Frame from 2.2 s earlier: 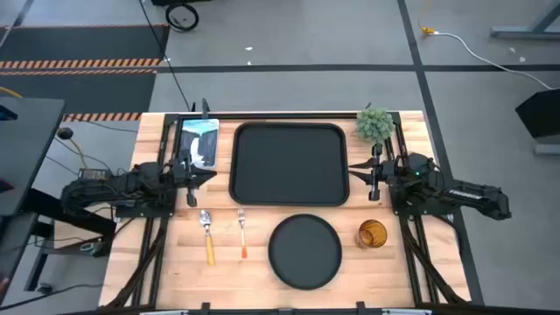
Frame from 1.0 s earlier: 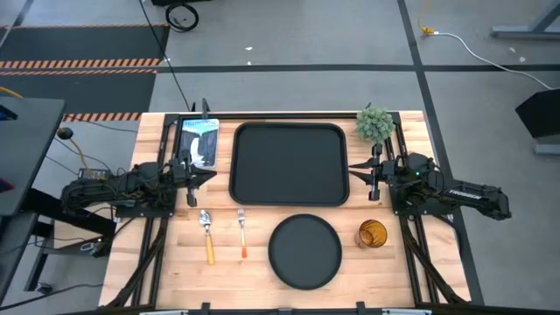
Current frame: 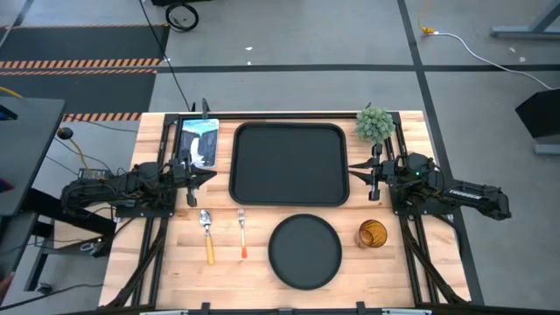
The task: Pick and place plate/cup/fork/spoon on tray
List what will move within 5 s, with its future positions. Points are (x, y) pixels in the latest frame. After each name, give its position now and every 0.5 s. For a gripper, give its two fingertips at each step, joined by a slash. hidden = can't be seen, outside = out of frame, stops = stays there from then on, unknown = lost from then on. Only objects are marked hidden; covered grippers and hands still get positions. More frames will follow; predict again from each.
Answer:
robot's right gripper: (349, 171)/(349, 167) (349, 171)/(349, 167) (349, 171)/(349, 167) (349, 171)/(349, 167) (349, 171)/(349, 167) (349, 171)/(349, 167) (349, 171)/(349, 167) (354, 166)/(353, 163) (357, 161)/(356, 158) (343, 177)/(343, 174) (352, 192)/(352, 190)

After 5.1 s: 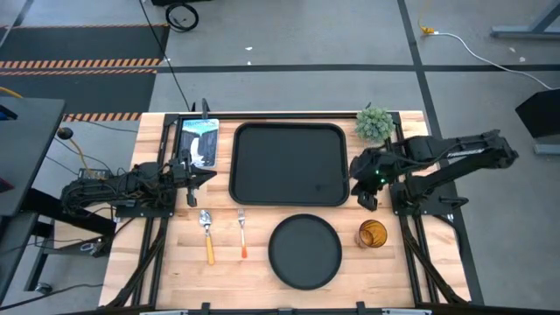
amber glass cup: (371, 234) (371, 234) (371, 234) (371, 234) (371, 234) (371, 234) (372, 237) (367, 227) (357, 198) (346, 170) (335, 143)
robot's right gripper: (353, 197)/(353, 195) (370, 224)/(370, 224) (374, 225)/(375, 221) (373, 223)/(374, 214) (371, 228)/(371, 218) (373, 228)/(372, 221) (373, 227)/(373, 226) (369, 219)/(369, 219) (357, 190)/(357, 189) (347, 162)/(347, 162) (335, 133)/(335, 132)

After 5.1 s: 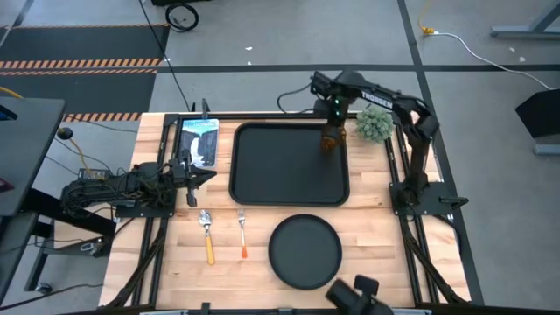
robot's right gripper: (334, 129)/(334, 129) (335, 123)/(336, 122) (335, 124)/(336, 121) (332, 113)/(334, 110) (293, 144)/(293, 140) (297, 192)/(297, 188) (304, 219)/(304, 215) (301, 219)/(300, 214) (302, 220)/(301, 214) stops

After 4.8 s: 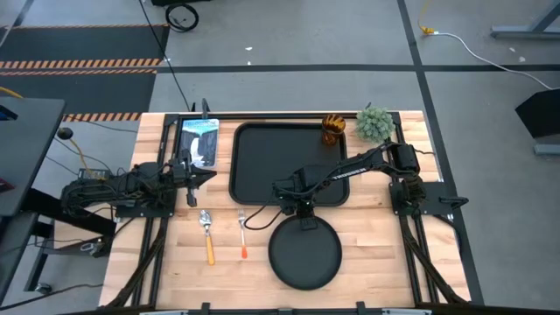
round black plate: (304, 251) (307, 249) (301, 233) (301, 213) (305, 193) (309, 172) stops
robot's right gripper: (303, 219)/(302, 217) (302, 216)/(302, 216) (296, 202)/(296, 202) (297, 176)/(296, 175) (298, 153)/(298, 152) (300, 144)/(300, 144) (304, 147)/(304, 145) (300, 148)/(300, 145) (297, 152)/(296, 149) (281, 152)/(281, 150) (280, 167)/(279, 164)

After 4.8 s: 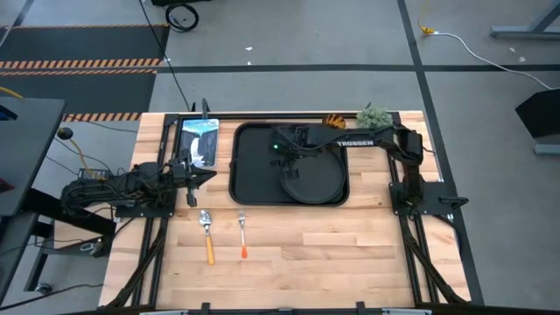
robot's left gripper: (216, 172)/(216, 173) (215, 169)/(215, 169) (215, 171)/(215, 172) (225, 197)/(225, 198) (229, 210)/(229, 210) (237, 220)/(238, 220) (240, 231)/(241, 231) (236, 227)/(243, 230) (235, 222)/(241, 225) (236, 225)/(242, 228) (239, 228)/(245, 231)
robot's right gripper: (279, 159)/(278, 156) (278, 183)/(277, 180) (289, 193)/(289, 189) (298, 183)/(299, 180) (299, 184)/(299, 180) (300, 188)/(300, 184) (300, 193)/(300, 189) stops

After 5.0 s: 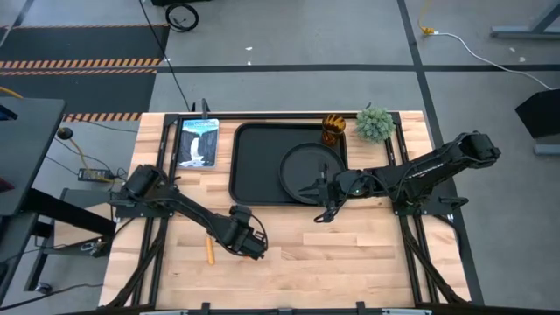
fork with orange handle: (242, 233) hidden hidden (241, 234) (250, 214) (261, 188) (262, 169) (264, 167) (266, 168) (268, 169) (272, 171)
robot's left gripper: (239, 228)/(245, 231) (239, 230)/(245, 232) (239, 232)/(243, 235) (242, 236)/(242, 236) (248, 229)/(248, 230) (262, 188)/(263, 189) (263, 164)/(263, 165) (264, 169)/(265, 169) (264, 169)/(264, 169) (268, 171)/(269, 171) (274, 171)/(274, 171)
robot's right gripper: (300, 195)/(300, 192) (300, 195)/(300, 191) (300, 195)/(299, 191) (300, 195)/(299, 191) (300, 195)/(299, 191) (300, 195)/(299, 191) (300, 195)/(299, 191) (299, 196)/(299, 192) (300, 202)/(300, 198) (303, 206)/(303, 203) (304, 209)/(303, 205)

